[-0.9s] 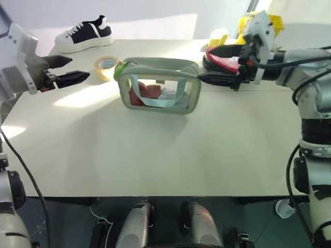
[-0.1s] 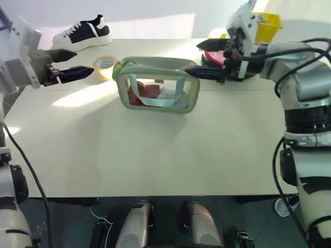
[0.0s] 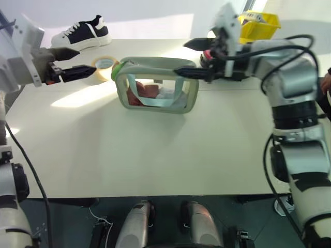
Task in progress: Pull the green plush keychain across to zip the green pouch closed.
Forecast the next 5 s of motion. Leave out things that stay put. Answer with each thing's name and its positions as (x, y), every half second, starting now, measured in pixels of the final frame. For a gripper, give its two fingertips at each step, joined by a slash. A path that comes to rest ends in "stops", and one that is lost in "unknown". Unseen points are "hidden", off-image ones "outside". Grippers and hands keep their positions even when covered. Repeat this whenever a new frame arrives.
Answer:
green plush keychain: (117, 70) (115, 72) (114, 72) (115, 71) (115, 71) (115, 72) (128, 62) (138, 65) (140, 66) stops
left gripper: (80, 53)/(97, 69) (91, 61)/(107, 78) (103, 72)/(119, 84) (110, 67)/(113, 69) (116, 70)/(119, 73) (116, 74)/(118, 76) (127, 64)/(129, 67) (130, 61)/(140, 79) (121, 70)/(133, 90) (122, 80)/(127, 86) (124, 85)/(127, 88)
right gripper: (183, 45)/(173, 71) (164, 72)/(160, 85) (162, 76)/(159, 82) (161, 80)/(159, 85) (162, 82)/(159, 87) (161, 83)/(158, 88) (162, 82)/(159, 87) (162, 82)/(159, 87) (163, 81)/(160, 86) (164, 80)/(161, 85) (162, 59)/(158, 79)

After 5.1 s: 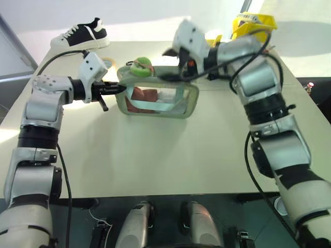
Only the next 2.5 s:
green plush keychain: (141, 67) (140, 67) (152, 61) (192, 58) (200, 92) (204, 106)
right gripper: (162, 54)/(157, 77) (129, 58)/(125, 77) (149, 59)/(147, 64) (189, 53)/(188, 58) (198, 88)/(196, 93) (206, 99)/(209, 108)

